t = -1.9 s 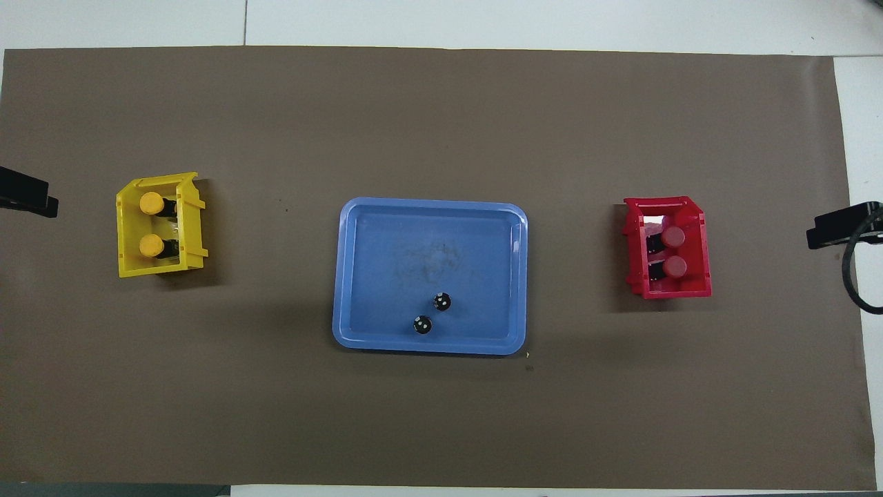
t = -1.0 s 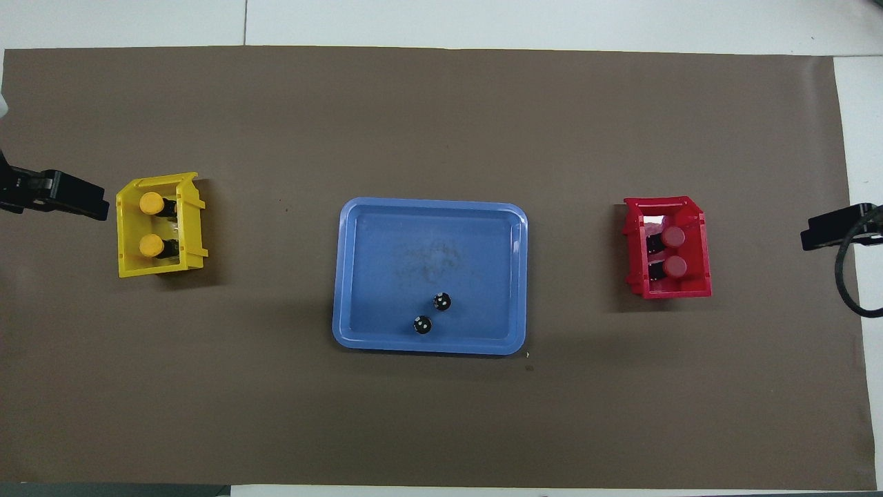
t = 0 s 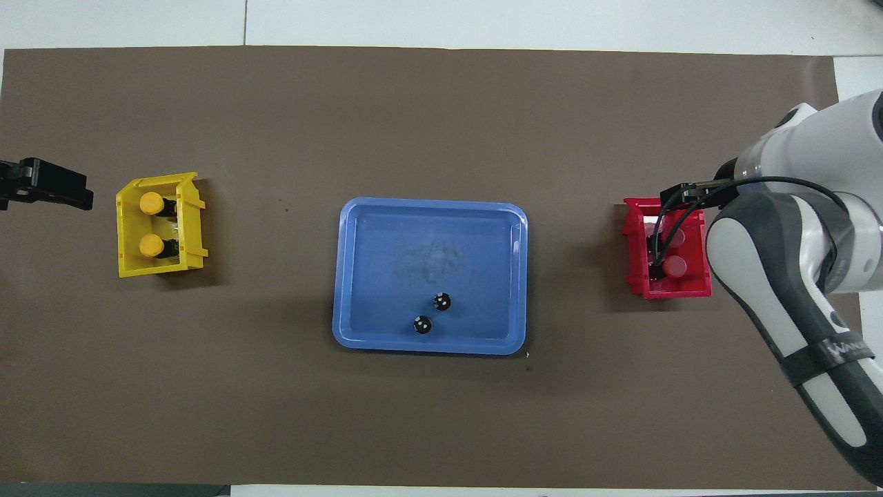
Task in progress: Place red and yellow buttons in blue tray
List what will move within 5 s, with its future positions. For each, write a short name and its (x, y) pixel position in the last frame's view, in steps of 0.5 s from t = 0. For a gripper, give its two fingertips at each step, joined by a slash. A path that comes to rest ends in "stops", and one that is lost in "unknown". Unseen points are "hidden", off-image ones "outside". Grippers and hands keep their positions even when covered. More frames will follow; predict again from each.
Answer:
red push button: (668, 239) (668, 239) (668, 239) (668, 239) (671, 237) hidden hidden hidden hidden (444, 244) (444, 244)
yellow push button: (157, 204) (157, 204) (157, 204) (157, 204) (157, 204) (157, 204) (157, 204) (157, 204) (157, 204) (157, 204) (177, 201)
robot's left gripper: (82, 201)/(2, 201) (84, 199)/(4, 202) (82, 207)/(3, 212) (86, 202)/(9, 206) (116, 206)/(50, 212) (150, 184)/(99, 189) (152, 180)/(113, 185) (166, 187)/(129, 192) (169, 195)/(132, 200) (163, 196)/(127, 200) (149, 183)/(127, 185)
robot's right gripper: (726, 200)/(673, 203) (699, 217)/(659, 219) (691, 226)/(656, 228) (687, 235)/(654, 236) (680, 235)/(658, 236) (657, 190)/(631, 191) (473, 221)/(449, 218) (453, 240)/(431, 237) (486, 220)/(442, 212) (677, 201)/(615, 201) (716, 240)/(667, 242)

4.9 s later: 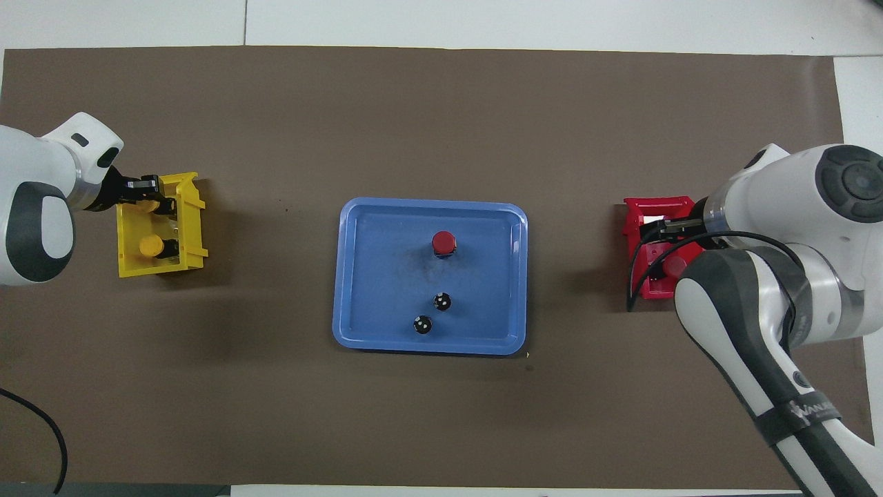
red push button: (669, 268) (669, 268) (669, 268) (669, 268) (669, 268) (670, 266) hidden hidden hidden hidden (493, 251)
yellow push button: (156, 203) (231, 195) (295, 188) hidden hidden (400, 240) stops
robot's left gripper: (156, 193)/(134, 196) (139, 147)/(112, 150) (349, 193)/(326, 201) (396, 224)/(375, 231) (403, 230)/(383, 237) (398, 222)/(347, 238) (226, 192)/(163, 197) (142, 196)/(81, 198) (150, 209)/(108, 211) (160, 222)/(122, 225) (166, 230)/(130, 233)
robot's right gripper: (705, 233)/(652, 237) (701, 250)/(664, 252) (694, 258)/(660, 261) (690, 263)/(658, 265) (689, 266)/(657, 269) (682, 268)/(661, 271) (694, 247)/(671, 250) (561, 212)/(536, 211) (506, 233)/(483, 231) (504, 250)/(482, 249) (525, 239)/(482, 237)

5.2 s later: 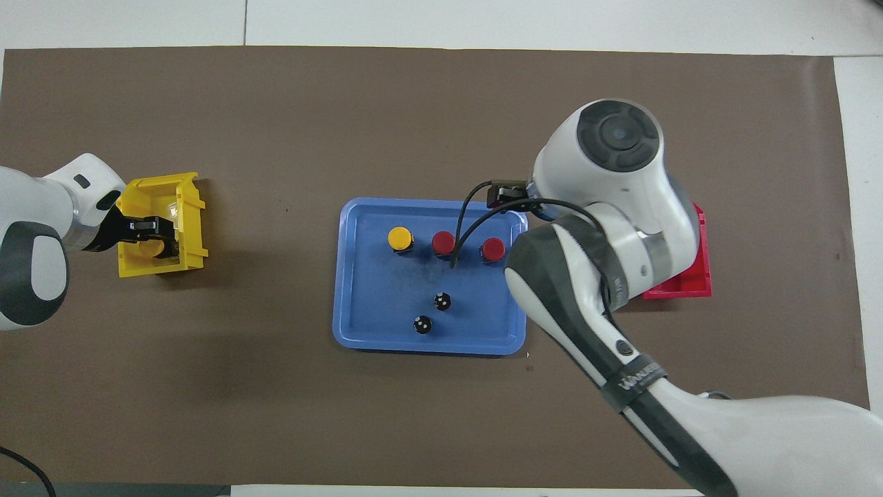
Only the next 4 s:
yellow push button: (159, 247) (156, 244) (167, 217) (248, 198) (346, 222) (363, 237) stops
robot's left gripper: (168, 233)/(132, 235) (163, 234)/(142, 235) (124, 204)/(100, 207) (300, 184)/(278, 188) (363, 210)/(342, 212) (370, 226)/(350, 228) (369, 224)/(343, 227) (334, 210)/(279, 218) (163, 206)/(93, 208)
robot's right gripper: (574, 205)/(518, 199) (825, 182)/(748, 173) outside/(838, 207) outside/(835, 208) outside/(829, 209) stops

